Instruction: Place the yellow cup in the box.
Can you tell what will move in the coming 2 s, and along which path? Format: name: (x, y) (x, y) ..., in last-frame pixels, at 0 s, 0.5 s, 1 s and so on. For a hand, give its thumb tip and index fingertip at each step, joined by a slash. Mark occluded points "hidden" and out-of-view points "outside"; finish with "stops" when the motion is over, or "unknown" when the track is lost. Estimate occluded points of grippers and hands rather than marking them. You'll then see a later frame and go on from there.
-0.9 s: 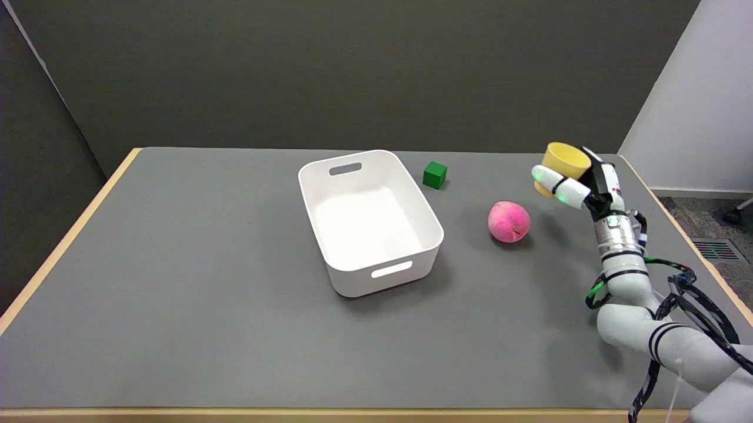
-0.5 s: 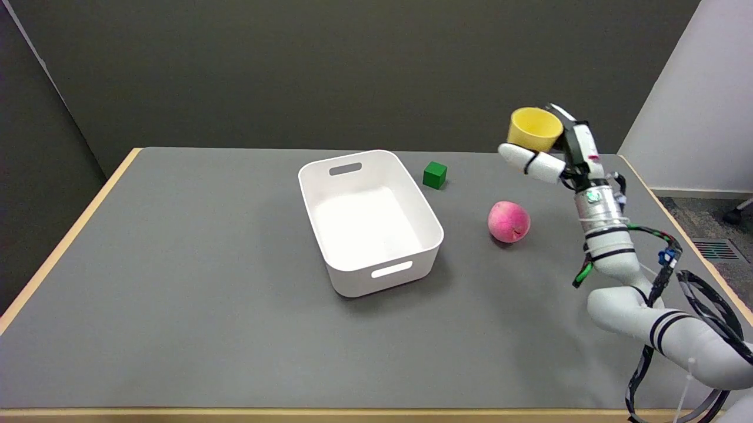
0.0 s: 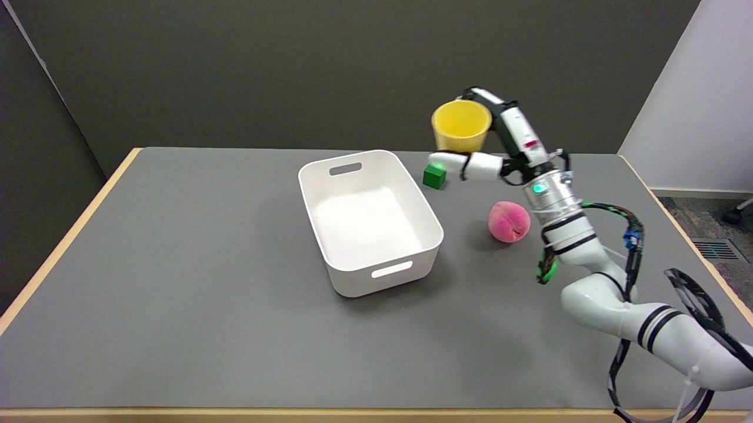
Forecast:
yellow cup: (460, 128) (386, 155) (353, 187) (358, 194) (367, 231)
white five-fingered robot hand: (431, 159)/(458, 101) (363, 190)/(382, 127) (332, 218)/(349, 158) (339, 221)/(355, 166) (336, 207)/(355, 137)

